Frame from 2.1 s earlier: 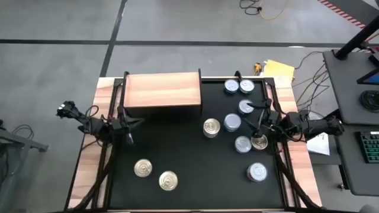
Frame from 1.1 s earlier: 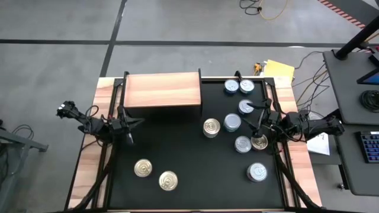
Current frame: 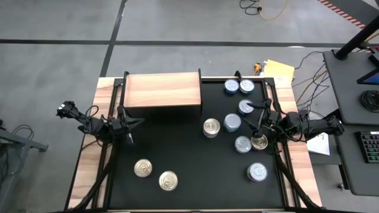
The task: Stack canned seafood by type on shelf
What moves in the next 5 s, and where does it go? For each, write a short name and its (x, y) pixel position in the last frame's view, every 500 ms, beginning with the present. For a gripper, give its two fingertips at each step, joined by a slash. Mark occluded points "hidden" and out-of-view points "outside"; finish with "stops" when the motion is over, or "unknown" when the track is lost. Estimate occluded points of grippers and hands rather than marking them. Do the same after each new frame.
left gripper: (144, 120)/(141, 123) (144, 120)/(141, 123) (144, 120)/(141, 123) (144, 119)/(140, 122) (142, 117)/(137, 122) (142, 115)/(137, 121) (146, 121)/(141, 126) (154, 133)/(147, 137) (158, 146)/(151, 150) (161, 155)/(153, 160) (164, 165)/(155, 170)
right gripper: (246, 104)/(243, 119) (246, 104)/(243, 119) (246, 104)/(243, 119) (246, 104)/(243, 119) (247, 103)/(244, 117) (249, 98)/(247, 111) (246, 97)/(242, 109) (245, 100)/(241, 112) stops

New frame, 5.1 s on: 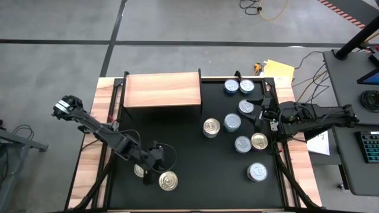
left gripper: (164, 167)/(156, 172) (165, 168)/(156, 173) (166, 170)/(158, 175) (169, 173)/(161, 179) (170, 176)/(163, 182) (170, 176)/(163, 182) (171, 176)/(163, 182) (170, 175)/(162, 182) (169, 174)/(162, 182) stops
right gripper: (246, 101)/(242, 113) (246, 101)/(242, 113) (246, 101)/(242, 113) (245, 102)/(242, 115) (245, 104)/(241, 116) (245, 105)/(240, 117) (242, 109)/(237, 122) stops

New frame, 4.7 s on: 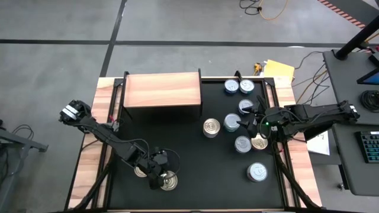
gold-lid can with striped label: (168, 180) (168, 177) (168, 173) stops
left gripper: (168, 173)/(162, 182) (167, 170)/(161, 179) (166, 167)/(161, 177) (164, 166)/(160, 176) (162, 166)/(160, 177) (160, 166)/(159, 177) (159, 167)/(158, 177) (156, 168)/(156, 176) (156, 169)/(159, 176) stops
right gripper: (241, 109)/(236, 121) (241, 109)/(236, 121) (241, 108)/(236, 121) (238, 113)/(234, 127) (232, 122)/(231, 137) (226, 131)/(226, 148) (217, 140)/(219, 159) (215, 143)/(218, 163) stops

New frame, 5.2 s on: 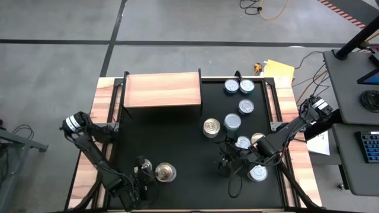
left gripper: (153, 169)/(159, 175) (152, 169)/(158, 175) (150, 168)/(156, 176) (148, 168)/(154, 176) (146, 168)/(152, 176) (142, 168)/(150, 177) (144, 176)/(156, 180) (155, 169)/(167, 175) (159, 166)/(169, 174) stops
right gripper: (214, 143)/(217, 163) (214, 143)/(217, 163) (216, 142)/(219, 162) (217, 141)/(220, 161) (219, 140)/(221, 160) (229, 140)/(232, 159) (238, 144)/(239, 162) (239, 144)/(240, 162) (242, 141)/(242, 158) stops

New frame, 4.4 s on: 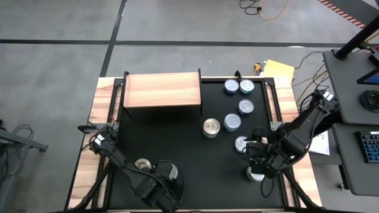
gold-lid can with striped label: (165, 171) (165, 171) (165, 171) (165, 171) (166, 171) (170, 168) (183, 150) (187, 115) (170, 103) (157, 99) (155, 100)
left gripper: (159, 166)/(169, 174) (159, 166)/(170, 174) (160, 166)/(171, 175) (160, 166)/(171, 175) (161, 167)/(172, 174) (164, 164)/(175, 171) (176, 147)/(189, 155) (180, 111)/(193, 119) (163, 100)/(176, 108) (150, 96)/(163, 105) (148, 97)/(161, 106)
right gripper: (242, 140)/(242, 158) (242, 140)/(242, 158) (242, 140)/(242, 158) (242, 140)/(242, 158) (242, 140)/(242, 158) (242, 140)/(242, 158) (242, 138)/(241, 155) (243, 134)/(237, 148) (245, 130)/(238, 144) stops

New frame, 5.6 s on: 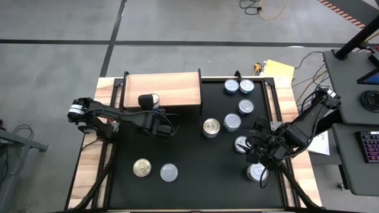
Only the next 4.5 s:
left gripper: (146, 98)/(158, 107) (145, 95)/(157, 104) (146, 95)/(158, 104) (148, 94)/(160, 104) (149, 94)/(160, 104) (149, 94)/(159, 105) (149, 92)/(159, 104) (150, 91)/(157, 104) (153, 92)/(157, 106) (156, 93)/(159, 108)

